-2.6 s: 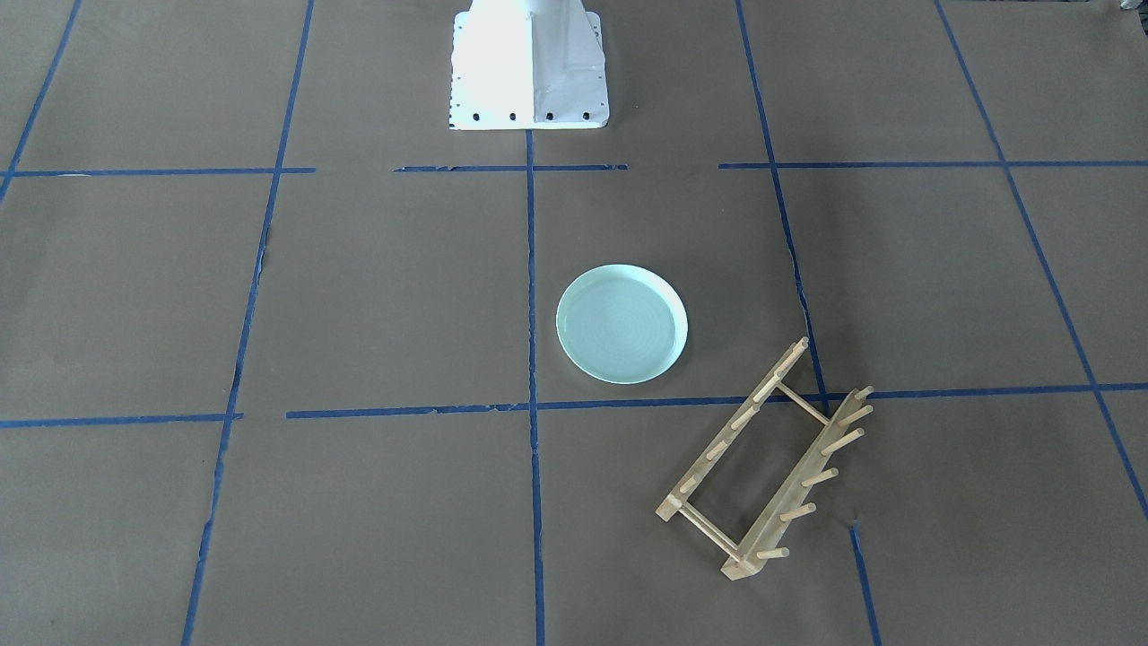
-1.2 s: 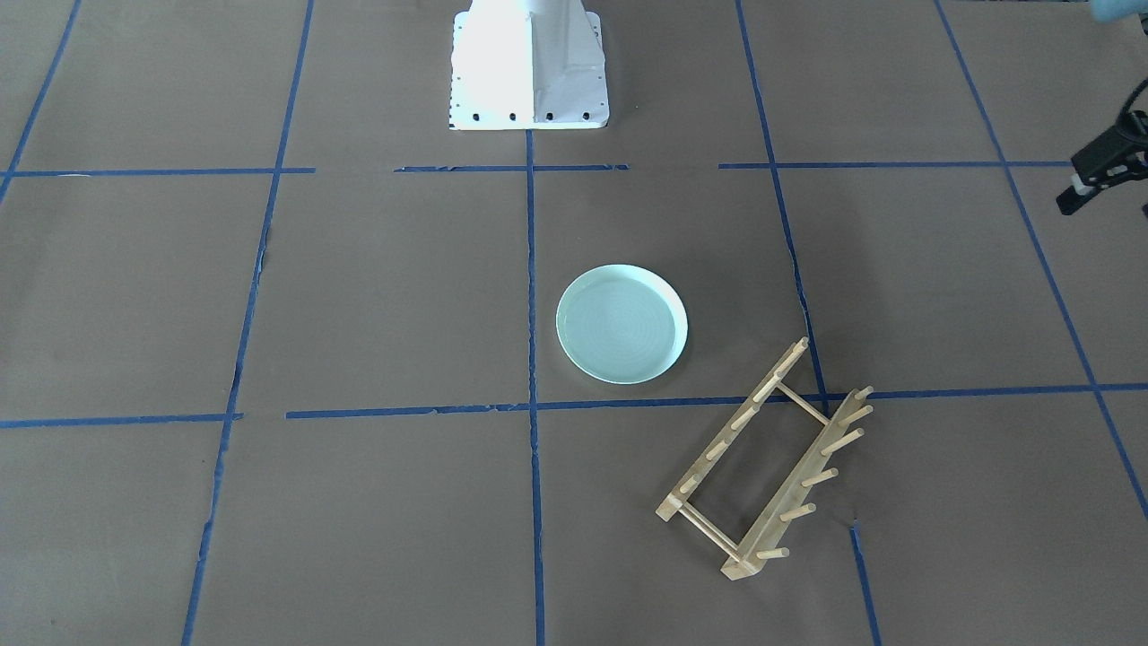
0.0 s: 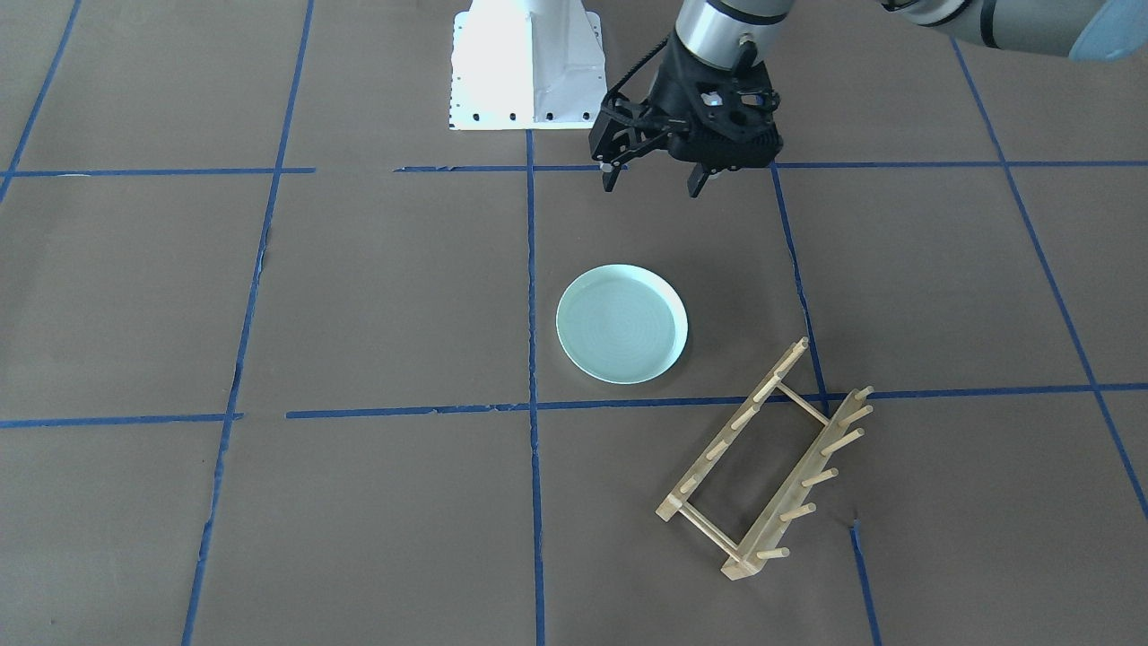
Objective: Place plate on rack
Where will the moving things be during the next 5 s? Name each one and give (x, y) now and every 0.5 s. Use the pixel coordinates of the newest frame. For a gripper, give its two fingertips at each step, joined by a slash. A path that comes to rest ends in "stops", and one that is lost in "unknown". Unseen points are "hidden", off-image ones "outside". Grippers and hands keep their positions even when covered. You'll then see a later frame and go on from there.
light blue plate: (621, 325) (621, 325) (621, 325) (621, 325) (621, 325) (621, 325) (621, 325) (621, 325) (621, 324) (621, 322) (630, 296)
robot's left gripper: (693, 193)/(615, 187) (618, 237)/(546, 238) (584, 277)/(521, 278) (582, 293)/(522, 294) (593, 315)/(531, 314) (591, 324)/(538, 324) (581, 326)/(546, 326) (580, 327)/(547, 327) (576, 328)/(550, 327) (562, 326)/(559, 326) (552, 298)/(549, 297)

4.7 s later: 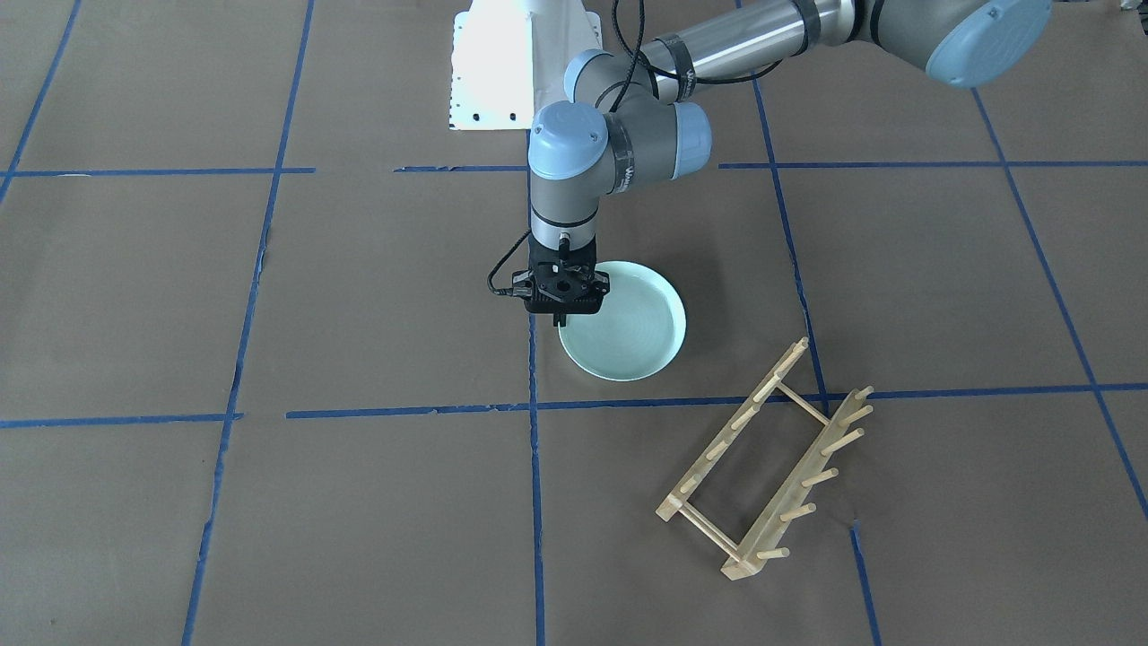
light blue plate: (621, 321) (636, 283) (653, 248) (698, 252) (744, 256) (787, 263) (787, 323) (786, 382) (787, 430) (789, 451) (788, 466)
robot's left gripper: (558, 322)/(555, 322) (554, 275)/(552, 275) (587, 225)/(585, 225) (637, 199)/(634, 199) (702, 209)/(699, 209) (771, 210)/(769, 208) (848, 269)/(848, 267) (826, 363)/(827, 362) (824, 409)/(825, 409) (833, 436)/(834, 435) (818, 450)/(819, 450)

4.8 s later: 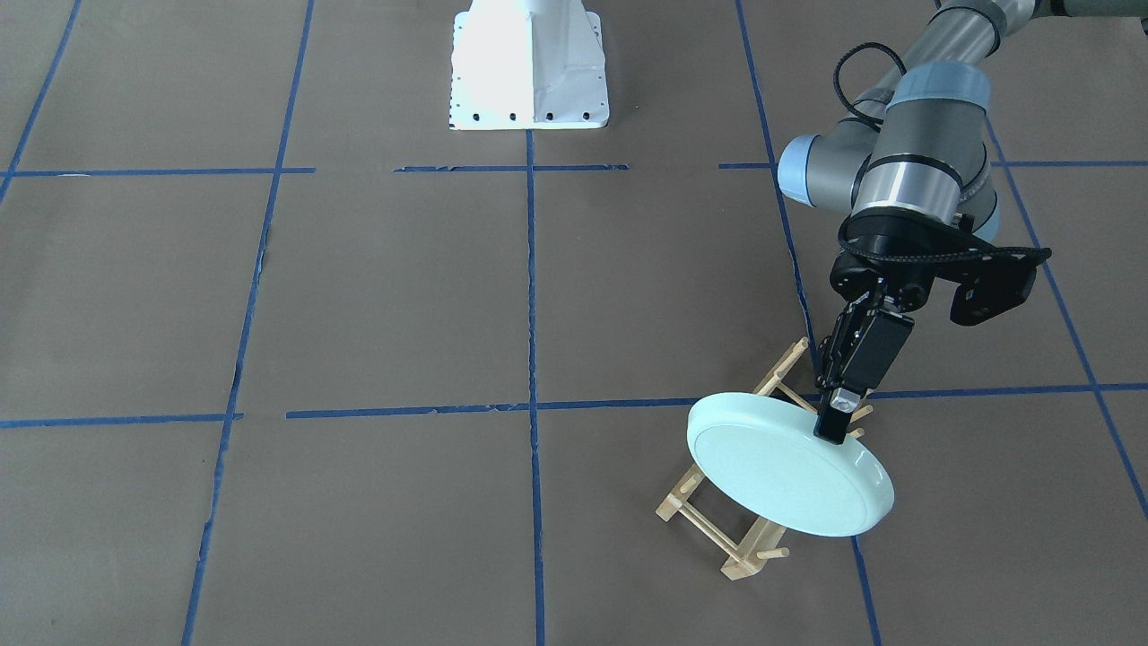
light blue plate: (791, 465) (784, 468) (777, 472) (772, 475) (769, 479) (763, 487) (757, 496) stops
robot's left gripper: (823, 447)/(824, 446) (811, 452)/(812, 452) (805, 458)/(806, 458) (804, 462)/(805, 461) (800, 463)/(803, 462) (794, 453)/(815, 451) (798, 445)/(803, 433) (871, 402)/(827, 375) (971, 372)/(892, 350) (1104, 376)/(1003, 360) outside/(1099, 347)

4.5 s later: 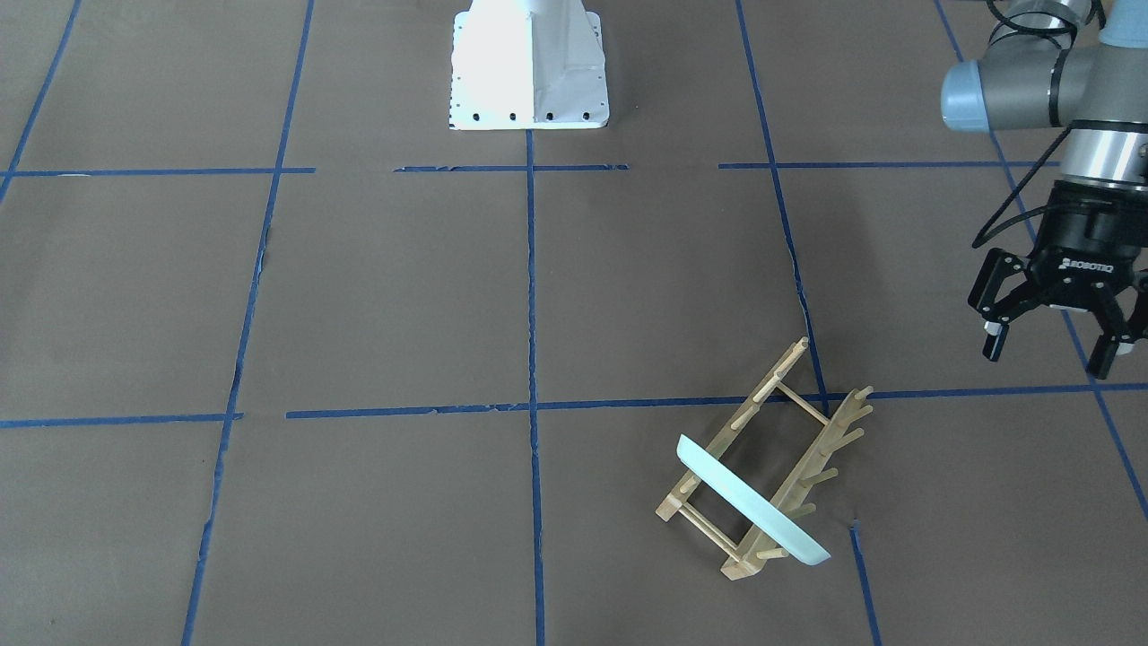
robot's left gripper: (1114, 376)/(1012, 359) outside/(1105, 346) outside outside outside outside outside stops

